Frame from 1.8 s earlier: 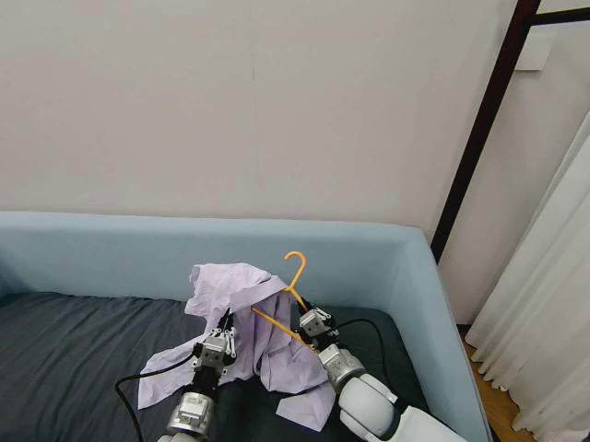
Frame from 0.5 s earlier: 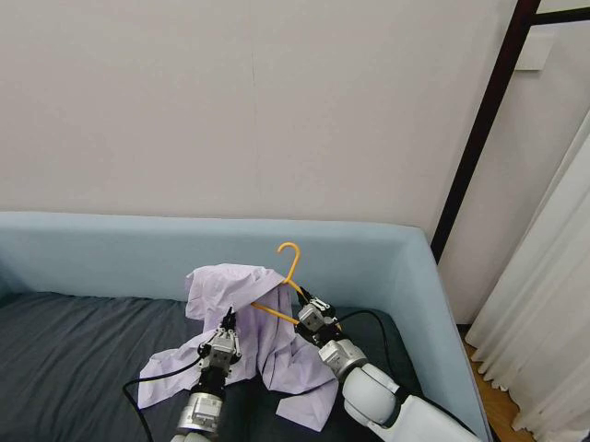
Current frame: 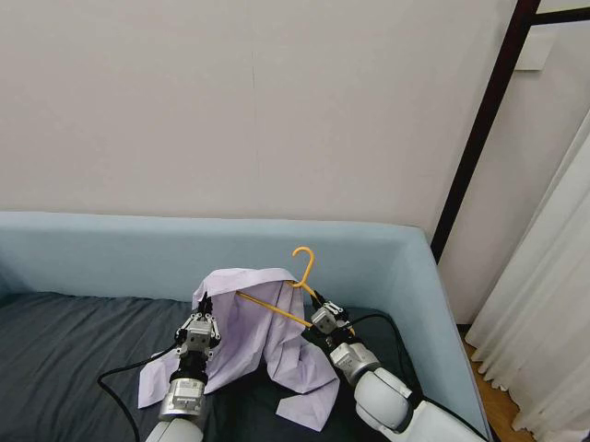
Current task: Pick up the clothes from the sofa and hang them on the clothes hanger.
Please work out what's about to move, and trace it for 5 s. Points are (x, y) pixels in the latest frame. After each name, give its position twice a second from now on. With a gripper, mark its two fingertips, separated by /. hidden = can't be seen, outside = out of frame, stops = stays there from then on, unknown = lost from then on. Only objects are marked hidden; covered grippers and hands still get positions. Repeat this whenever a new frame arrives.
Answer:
lavender shirt: (252, 341) (240, 342) (236, 344) (238, 334) (244, 327) (247, 327) (239, 337) (238, 341) (239, 340) (242, 340) (245, 340)
orange clothes hanger: (293, 295) (277, 293) (270, 302) (274, 291) (285, 274) (288, 269) (272, 276) (268, 279) (271, 276) (275, 273) (280, 271)
robot's left gripper: (207, 296)/(207, 296) (239, 302)/(239, 302) (267, 304)/(267, 304) (246, 309)/(246, 309) (254, 311)/(257, 312) (190, 311)/(213, 320) (193, 247)/(215, 280) (224, 250)/(229, 283) (245, 268)/(244, 293) (245, 277)/(244, 285) (249, 285)/(249, 287)
robot's right gripper: (314, 294)/(313, 295) (299, 291)/(298, 292) (289, 302)/(288, 303) (303, 288)/(301, 289) (308, 275)/(307, 276) (308, 266)/(307, 267) (289, 273)/(288, 274) (288, 276)/(287, 277) (291, 271)/(290, 272) (296, 268)/(295, 270) (301, 268)/(301, 269)

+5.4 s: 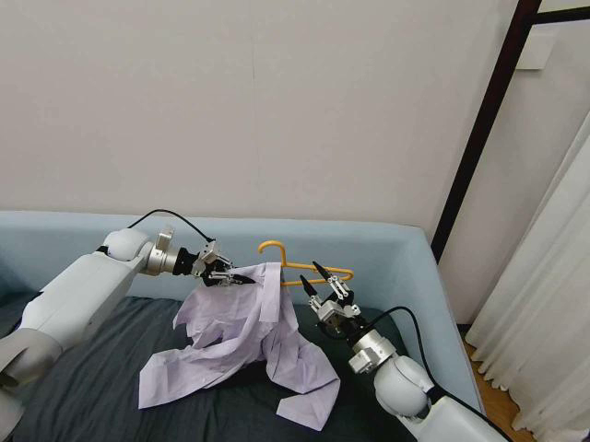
lavender shirt: (247, 340) (247, 331) (247, 326) (245, 325) (244, 325) (254, 317) (267, 307) (274, 302) (278, 299) (287, 302) (295, 302)
orange clothes hanger: (283, 269) (286, 254) (287, 247) (284, 246) (282, 246) (284, 242) (287, 238) (293, 236) (300, 236) (308, 237) (312, 233)
robot's left gripper: (251, 278)/(251, 280) (253, 259)/(254, 261) (253, 252)/(253, 254) (254, 253)/(254, 256) (251, 252)/(251, 255) (252, 249)/(252, 251) (253, 242)/(253, 244) (261, 242)/(261, 244) (265, 242)/(265, 244) (282, 242)/(283, 244) (280, 240)/(281, 243)
robot's right gripper: (315, 265)/(304, 277) (317, 309)/(289, 329) (312, 315)/(290, 311) (303, 313)/(289, 311) (294, 317)/(292, 317) (315, 309)/(315, 309) (352, 272)/(352, 272) (370, 220)/(370, 220) (339, 219)/(339, 219) (296, 291)/(296, 291) (301, 293)/(299, 295)

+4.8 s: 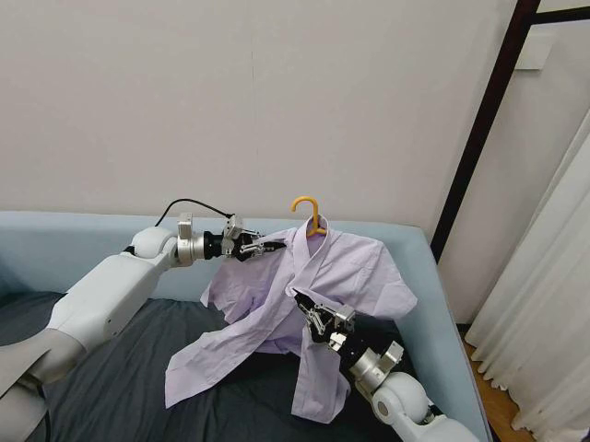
lavender shirt: (295, 306) (295, 297) (296, 299) (301, 316) (305, 324) (306, 328) (304, 325) (300, 312) (285, 289) (285, 256) (308, 235)
orange clothes hanger: (313, 238) (310, 226) (308, 231) (314, 260) (320, 271) (320, 277) (317, 273) (312, 255) (283, 208) (289, 172) (289, 147)
robot's left gripper: (283, 242)/(283, 244) (277, 227)/(277, 229) (274, 227)/(274, 229) (280, 256)/(279, 259) (288, 264)/(287, 267) (287, 267)/(287, 270) (285, 258)/(284, 261) (231, 191)/(237, 206) (213, 205)/(233, 217) (213, 238)/(238, 248) (226, 270)/(254, 276)
robot's right gripper: (296, 293)/(296, 293) (311, 318)/(301, 332) (378, 231)/(359, 255) (383, 262)/(370, 287) (368, 279)/(361, 301) (362, 296)/(360, 304) (358, 293)/(358, 295) (351, 275)/(351, 277) (323, 231)/(322, 232) (316, 195)/(315, 195) (319, 163)/(317, 163)

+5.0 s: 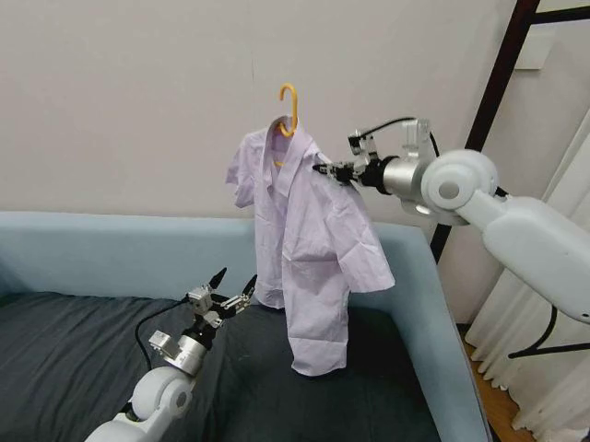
lavender shirt: (308, 235) (302, 218) (296, 201) (299, 204) (303, 212) (304, 214) (305, 214) (314, 209) (332, 200) (373, 196) (445, 194)
orange clothes hanger: (289, 147) (287, 125) (285, 104) (285, 107) (287, 115) (289, 117) (291, 116) (304, 108) (325, 99) (379, 91) (477, 83)
robot's left gripper: (226, 270)/(254, 276) (232, 269)/(260, 273) (221, 210)/(248, 205) (239, 155)/(266, 149) (259, 143)/(274, 139) (263, 133)/(263, 132) (278, 133)/(279, 133) (253, 162)/(260, 161) (196, 236)/(220, 231) (181, 255)/(213, 247) (182, 252)/(214, 244)
robot's right gripper: (319, 163)/(317, 163) (315, 125)/(312, 124) (312, 114)/(310, 114) (316, 127)/(313, 127) (318, 133)/(315, 133) (317, 135)/(314, 135) (318, 134)/(315, 134) (334, 123)/(332, 123) (352, 116)/(350, 116) (395, 103)/(392, 102) (515, 87)/(512, 87)

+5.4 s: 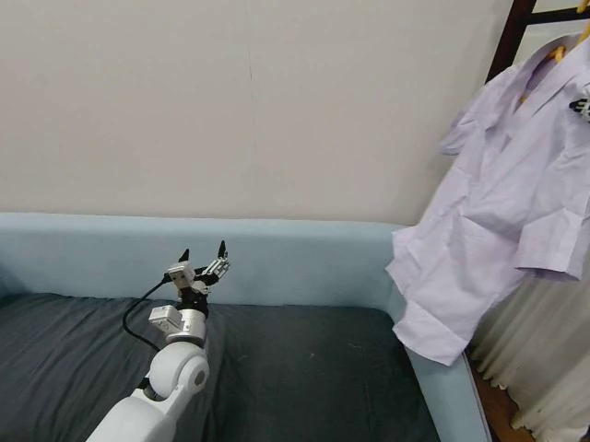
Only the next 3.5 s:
lavender shirt: (502, 193) (514, 196) (498, 182) (482, 168) (483, 174) (481, 175) (480, 169) (480, 164)
orange clothes hanger: (556, 75) (559, 75) (542, 57) (541, 46) (545, 49) (542, 52) (533, 58) (524, 65)
robot's left gripper: (186, 251)/(219, 243) (174, 249)/(208, 240) (170, 251)/(203, 242) (164, 251)/(197, 241) (167, 248)/(199, 239) (164, 248)/(197, 238) (165, 248)/(198, 238) (160, 263)/(193, 251)
robot's right gripper: (588, 102)/(585, 102) outside (537, 74)/(533, 74) (533, 69)/(528, 69) (542, 69)/(538, 69) (532, 74)/(528, 73) (529, 84)/(525, 84) (471, 114)/(447, 109)

